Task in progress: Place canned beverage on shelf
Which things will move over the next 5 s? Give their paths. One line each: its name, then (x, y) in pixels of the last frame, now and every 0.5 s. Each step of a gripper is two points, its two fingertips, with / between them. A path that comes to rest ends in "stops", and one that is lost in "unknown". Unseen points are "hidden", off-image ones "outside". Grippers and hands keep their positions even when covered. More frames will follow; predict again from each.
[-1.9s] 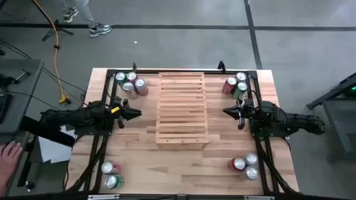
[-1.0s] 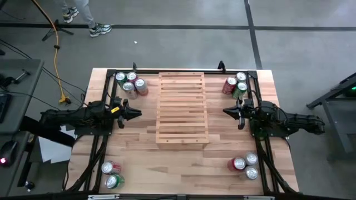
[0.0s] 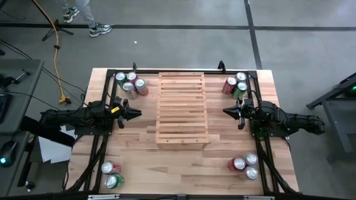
maroon soda can with white lettering: (229, 86) (229, 86) (229, 86) (229, 86) (229, 86) (229, 86) (229, 86) (228, 85) (226, 83) (219, 72) (209, 86)
robot's right gripper: (223, 110)/(223, 110) (223, 110)/(223, 110) (225, 105)/(225, 105) (234, 91)/(233, 89) (214, 78)/(225, 75) (226, 78)/(240, 78) (225, 83)/(239, 82) (222, 86)/(235, 84) (222, 87)/(232, 85) (220, 68)/(229, 65) (210, 88)/(211, 77)

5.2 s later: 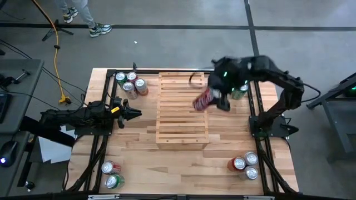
maroon soda can with white lettering: (205, 99) (201, 113) (198, 126) (198, 127) (198, 126) (199, 126) (199, 126) (199, 126) (197, 127) (189, 128) (181, 130)
robot's right gripper: (209, 105)/(209, 94) (205, 135)/(204, 123) (202, 131)/(201, 118) (202, 132)/(201, 117) (202, 130)/(200, 114) (198, 119)/(198, 102) (217, 102)/(219, 96) (208, 116)/(208, 116) (206, 123)/(206, 123) (197, 127)/(197, 127) (188, 129)/(188, 129)

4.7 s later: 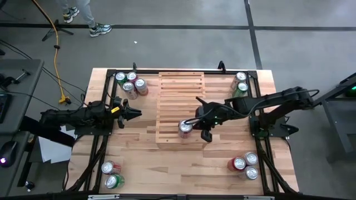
maroon soda can with white lettering: (185, 129) (177, 131) (175, 132) (171, 131) (168, 131) (166, 130) stops
robot's right gripper: (193, 128)/(193, 128) (185, 130)/(185, 130) (183, 132)/(183, 132) (180, 135)/(180, 135) (175, 136)/(175, 136) (173, 133)/(173, 133) (174, 135)/(174, 135) (197, 130)/(197, 130) (219, 135)/(218, 132) (217, 142)/(217, 131) (225, 160)/(230, 148)

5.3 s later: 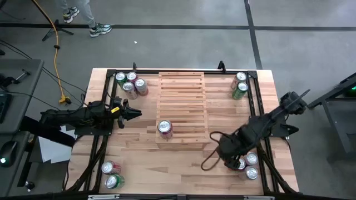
red soda can: (236, 164) hidden hidden hidden hidden hidden (197, 133) (189, 124) (189, 124) (189, 123) (192, 118)
robot's left gripper: (141, 113)/(141, 113) (141, 113)/(141, 113) (141, 113)/(141, 113) (141, 113)/(141, 113) (141, 113)/(141, 113) (141, 113)/(141, 113) (141, 113)/(141, 113) (141, 113)/(141, 113) (140, 108)/(140, 108) (126, 87)/(126, 88) (143, 78)/(143, 83)
robot's right gripper: (234, 163)/(241, 150) (236, 168)/(245, 155) (236, 171)/(243, 157) (236, 172)/(241, 158) (234, 173)/(235, 160) (224, 160)/(220, 144) (201, 133)/(197, 119) (198, 126)/(194, 112) (198, 128)/(195, 114) (197, 126)/(196, 112) (200, 120)/(199, 106)

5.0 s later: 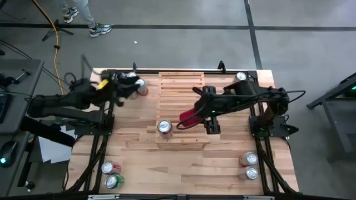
red soda can: (192, 118) (197, 102) (193, 97) (191, 95) (190, 93) (180, 88) (177, 85) (178, 83) (178, 80) (184, 80) (187, 82)
robot's left gripper: (143, 78)/(143, 83) (175, 85)/(177, 96) (189, 91)/(189, 103) (190, 94)/(190, 105) (185, 86)/(186, 96) (178, 85)/(178, 93) (179, 94)/(172, 101) (182, 92)/(176, 98) (182, 83)/(179, 90) (186, 80)/(184, 88) (186, 79)/(184, 88)
robot's right gripper: (200, 120)/(199, 106) (204, 107)/(205, 92) (200, 102)/(200, 87) (198, 103)/(198, 88) (198, 101)/(199, 83) (216, 95)/(220, 78) (196, 93)/(199, 73) (186, 94)/(185, 74) (179, 84)/(183, 68) (175, 84)/(179, 68) (178, 83)/(181, 70)

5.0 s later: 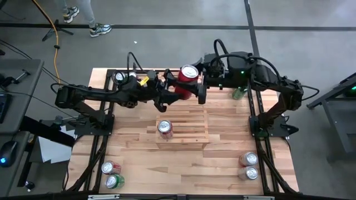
red soda can: (187, 82) (205, 86) (195, 124) (183, 129) (182, 127) (183, 128) (183, 128) (183, 128) (182, 128) stops
robot's left gripper: (186, 79)/(184, 88) (170, 74)/(170, 84) (141, 76)/(140, 86) (143, 77)/(142, 87) (142, 77)/(142, 86) (142, 77)/(142, 86) (146, 84)/(146, 93) (150, 118)/(150, 118) (151, 120)/(151, 120) (153, 123)/(153, 123) (154, 122)/(154, 122)
robot's right gripper: (178, 83)/(181, 70) (196, 89)/(200, 76) (186, 125)/(189, 114) (174, 131)/(178, 119) (174, 130)/(178, 118) (174, 132)/(178, 117) (186, 122)/(190, 108) (198, 127)/(198, 126) (191, 127)/(191, 127) (189, 129)/(189, 129) (188, 129)/(188, 129)

